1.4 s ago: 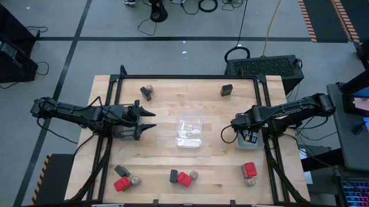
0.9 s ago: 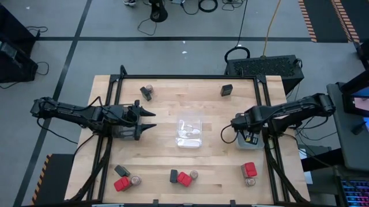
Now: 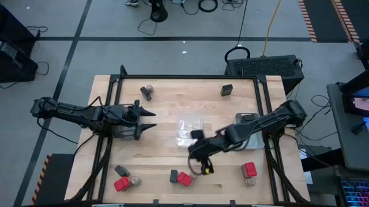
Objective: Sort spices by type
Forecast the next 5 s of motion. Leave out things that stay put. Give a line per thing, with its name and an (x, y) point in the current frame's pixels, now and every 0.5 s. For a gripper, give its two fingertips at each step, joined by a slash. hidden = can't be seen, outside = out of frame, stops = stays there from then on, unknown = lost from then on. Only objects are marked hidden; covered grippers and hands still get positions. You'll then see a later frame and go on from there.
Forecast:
robot's right gripper: (188, 159)/(188, 159) (171, 170)/(169, 168) (172, 172)/(167, 169) (176, 176)/(170, 173) (177, 174)/(171, 172) (176, 174)/(170, 173) (175, 174)/(169, 172) (173, 173)/(168, 172) (173, 176)/(168, 174) (172, 171)/(168, 170) (180, 153)/(177, 150)

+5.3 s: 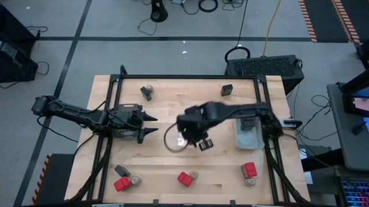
robot's right gripper: (197, 135)/(195, 130) (234, 116)/(235, 112) (250, 122)/(250, 118) (255, 128)/(255, 123) (251, 127)/(251, 123) (251, 127)/(251, 123) (251, 128)/(252, 124) (252, 129)/(253, 122) (252, 130)/(253, 122) (246, 129)/(247, 121) (216, 116)/(216, 107)

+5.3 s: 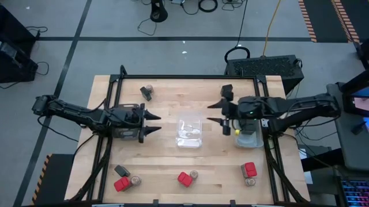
robot's left gripper: (161, 119)/(161, 129) (145, 139)/(146, 147) (132, 161)/(132, 171) (121, 156)/(121, 167) (123, 156)/(120, 166) (124, 164)/(120, 174) (121, 164)/(116, 174) (122, 164)/(117, 173) (122, 164)/(117, 173) (121, 166)/(118, 171) (127, 156)/(125, 161)
robot's right gripper: (206, 119)/(206, 109) (198, 139)/(197, 131) (197, 148)/(195, 139) (195, 151)/(193, 142) (196, 151)/(194, 142) (196, 151)/(194, 142) (197, 151)/(195, 142) (197, 151)/(195, 142) (197, 151)/(195, 142) (197, 151)/(195, 142) (193, 151)/(192, 142)

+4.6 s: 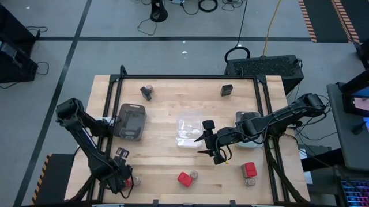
black spice tin: hidden hidden (170, 150) (180, 149) (185, 145) (186, 143) (187, 142) (194, 133) (226, 118) (237, 123) (241, 128)
robot's left gripper: (121, 165)/(118, 171) (134, 154)/(133, 160) (163, 143)/(164, 149) (172, 144)/(172, 150) (177, 139)/(177, 145) (177, 138)/(178, 144) (177, 137)/(178, 145) (173, 129)/(173, 138) (163, 134)/(162, 144) (166, 139)/(164, 149) (166, 139)/(164, 149)
robot's right gripper: (197, 151)/(195, 142) (190, 152)/(188, 143) (184, 150)/(183, 141) (182, 147)/(181, 135) (179, 146)/(179, 134) (178, 144)/(178, 133) (178, 141)/(178, 136) (190, 131)/(190, 127) (226, 112)/(228, 108) (234, 122)/(235, 118) (238, 127)/(239, 123)

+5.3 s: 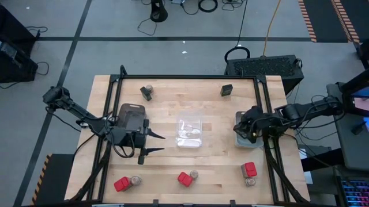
black spice tin: (241, 129) (234, 118) (226, 108) (217, 108) (211, 123) (207, 123) (203, 124) (207, 115) (216, 99) (210, 99) (208, 101)
robot's left gripper: (166, 139)/(164, 149) (166, 139)/(164, 149) (166, 139)/(165, 149) (167, 140)/(165, 150) (182, 136)/(182, 145) (192, 136)/(191, 146) (193, 136)/(193, 145) (191, 128)/(193, 137) stops
robot's right gripper: (237, 128)/(238, 125) (231, 129)/(231, 125) (221, 106)/(224, 102) (214, 104)/(216, 100) (213, 128)/(212, 123) (206, 139)/(205, 133) (198, 137)/(198, 131) (203, 112)/(206, 107) (213, 95)/(217, 93) (208, 95)/(211, 94) (205, 97)/(209, 95)

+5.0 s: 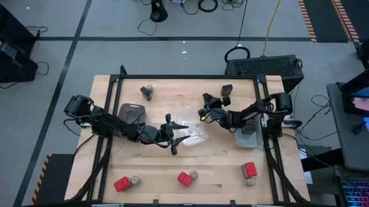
black spice tin: (208, 101) (208, 103) (208, 103) (207, 103) (206, 103) (206, 104) (206, 104) (206, 104) (209, 105) (220, 115) (234, 126)
robot's right gripper: (205, 97)/(209, 95) (203, 97)/(209, 95) (204, 95)/(210, 92) (203, 94)/(209, 91) (204, 99)/(209, 95) (205, 100)/(209, 96) (205, 102)/(209, 98) (206, 102)/(210, 99) (206, 102)/(209, 100) (221, 115)/(222, 111) (242, 134)/(243, 130)

